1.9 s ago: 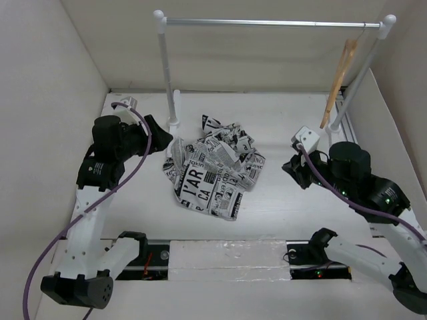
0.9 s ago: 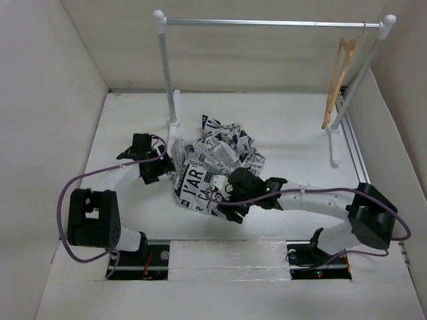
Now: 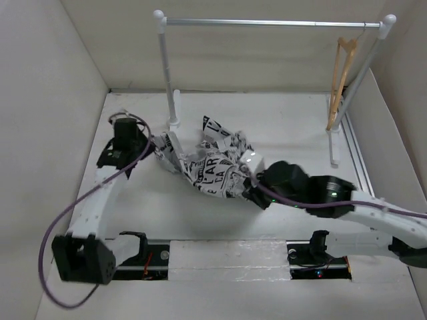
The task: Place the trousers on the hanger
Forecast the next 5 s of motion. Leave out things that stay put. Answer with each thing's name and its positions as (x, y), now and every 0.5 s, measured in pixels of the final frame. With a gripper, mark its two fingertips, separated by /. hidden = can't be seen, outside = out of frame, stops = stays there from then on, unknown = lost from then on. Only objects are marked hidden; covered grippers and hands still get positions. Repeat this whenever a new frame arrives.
newspaper-print trousers: (209, 162) (229, 178) (230, 169) (241, 170) (246, 169) (245, 169) (221, 169) (208, 170) (208, 170) (204, 170) (217, 177)
robot's left gripper: (152, 146)/(154, 145) (70, 111)/(72, 110) (164, 126)/(176, 122) (178, 171)/(189, 168) (222, 171)/(234, 171) (240, 160)/(243, 160) (206, 156)/(208, 155) (176, 159)/(178, 159) (172, 161)/(174, 160) (163, 152)/(164, 152) (113, 152)/(115, 151)
robot's right gripper: (245, 193)/(245, 193) (320, 142)/(320, 141) (310, 144)/(310, 144) (298, 161)/(301, 160) (260, 191)/(272, 182) (252, 205)/(264, 196) (261, 193)/(261, 193) (281, 176)/(300, 173) (277, 191)/(292, 189) (279, 187)/(279, 187) (281, 139)/(281, 139)

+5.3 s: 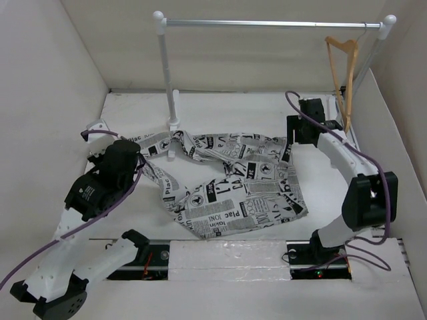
newspaper-print trousers: (227, 181) (227, 181) (228, 181) (245, 179) (246, 176) (236, 180) (234, 184) (234, 184) (232, 180) (230, 175) (230, 173)
robot's left gripper: (114, 157)/(116, 156) (118, 135)/(120, 134) (128, 135)/(130, 134) (131, 141)/(133, 141) (130, 155)/(132, 154) (72, 172)/(83, 158) (110, 159)/(128, 144) (168, 181)/(169, 180) (178, 207)/(180, 205) (166, 180)/(167, 178) (135, 169)/(143, 158)
robot's right gripper: (291, 140)/(309, 139) (289, 196)/(308, 198) (290, 188)/(290, 188) (348, 167)/(348, 167) (317, 156)/(331, 159) (270, 177)/(283, 173) (240, 176)/(240, 176) (223, 193)/(224, 191) (224, 183)/(224, 183) (223, 177)/(226, 175) (236, 180)/(236, 180)

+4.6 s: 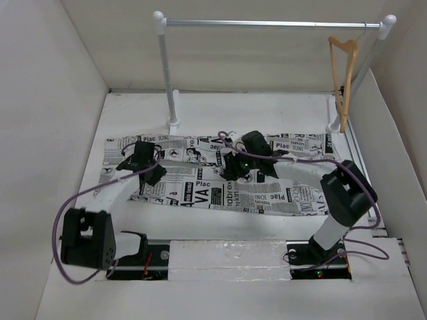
newspaper-print trousers: (230, 173) (230, 173) (230, 173) (230, 173) (220, 176) (216, 177) (216, 177) (216, 177) (231, 178) (243, 178) (243, 178)
robot's left gripper: (159, 178)/(163, 174) (128, 170)/(135, 159) (133, 169)/(140, 158) (133, 160)/(134, 159) (113, 175)/(114, 173) (133, 158)/(140, 151) (160, 158)/(171, 152) (164, 160)/(174, 155) (163, 164)/(175, 158) (142, 168)/(144, 166) (147, 193)/(149, 192)
robot's right gripper: (224, 177)/(228, 173) (246, 185)/(248, 183) (264, 175)/(273, 170) (277, 173)/(285, 171) (280, 187)/(285, 186) (298, 167)/(312, 168) (322, 161)/(336, 166) (317, 164)/(317, 164) (350, 161)/(355, 165) (325, 157)/(327, 157) (257, 199)/(257, 199)

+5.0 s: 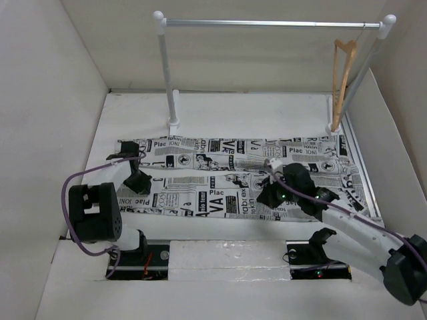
newspaper-print trousers: (243, 178) (244, 176) (244, 175) (244, 175) (244, 175) (244, 176) (245, 177) (249, 177) (250, 177) (250, 177) (255, 172)
robot's left gripper: (147, 193)/(149, 192) (149, 188)/(150, 186) (136, 168)/(138, 165) (115, 200)/(117, 191) (120, 194)/(121, 187) (120, 190)/(120, 188) (119, 177)/(120, 175) (136, 165)/(137, 164) (143, 165)/(144, 164) (140, 165)/(142, 164) (132, 160)/(133, 159)
robot's right gripper: (257, 199)/(257, 199) (246, 195)/(246, 195) (244, 192)/(244, 192) (247, 199)/(247, 199) (249, 200)/(249, 200) (252, 199)/(257, 193) (276, 190)/(284, 188) (338, 191)/(345, 198) (357, 210)/(363, 221) (358, 214)/(363, 223) (363, 208)/(363, 208)

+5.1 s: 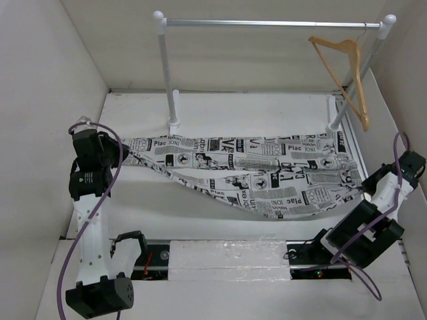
newspaper-print trousers: (257, 170) (246, 156) (245, 150) stops
wooden hanger: (347, 74) (346, 75) (344, 75) (344, 76) (344, 76) (342, 76) (342, 77) (335, 77) (336, 70) (335, 71) (335, 76)
robot's left gripper: (126, 148)/(127, 146) (111, 145)/(113, 144) (120, 133)/(121, 132) (120, 134)/(121, 133) (116, 152)/(118, 150) (110, 143)/(122, 132) (124, 140)/(126, 137) (131, 145)/(133, 142) (131, 142)/(132, 141) (120, 135)/(121, 134) (112, 167)/(115, 160)
robot's right gripper: (366, 191)/(366, 191) (355, 133)/(355, 133) (345, 121)/(347, 124) (338, 122)/(347, 131) (343, 122)/(352, 132) (339, 122)/(350, 131) (337, 130)/(337, 130) (302, 131)/(305, 132) (277, 154)/(280, 153) (268, 165)/(271, 165) (270, 168)/(274, 167)

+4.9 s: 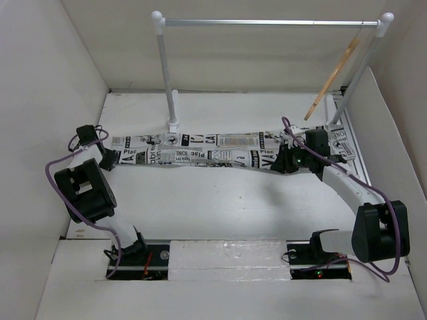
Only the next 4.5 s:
newspaper-print trousers: (243, 150) (243, 150) (243, 150) (241, 151) (239, 153) (240, 170) (233, 175) (230, 175) (215, 176) (225, 164)
wooden hanger: (334, 76) (339, 76) (343, 71) (346, 68) (345, 70) (346, 72) (342, 77) stops
robot's left gripper: (114, 165)/(116, 161) (119, 170)/(124, 159) (126, 162)/(128, 158) (121, 162)/(122, 161) (117, 164)/(118, 162) (108, 178)/(110, 176) (146, 146)/(151, 141) (200, 168)/(202, 168) (194, 176)/(196, 175) (219, 195)/(221, 196)
robot's right gripper: (270, 167)/(273, 166) (281, 166)/(292, 167) (302, 168)/(310, 179) (314, 166)/(316, 169) (312, 165)/(312, 165) (320, 180)/(327, 187) (328, 186)/(337, 201) (333, 176)/(338, 185) (295, 157)/(296, 158) (299, 110)/(300, 110)

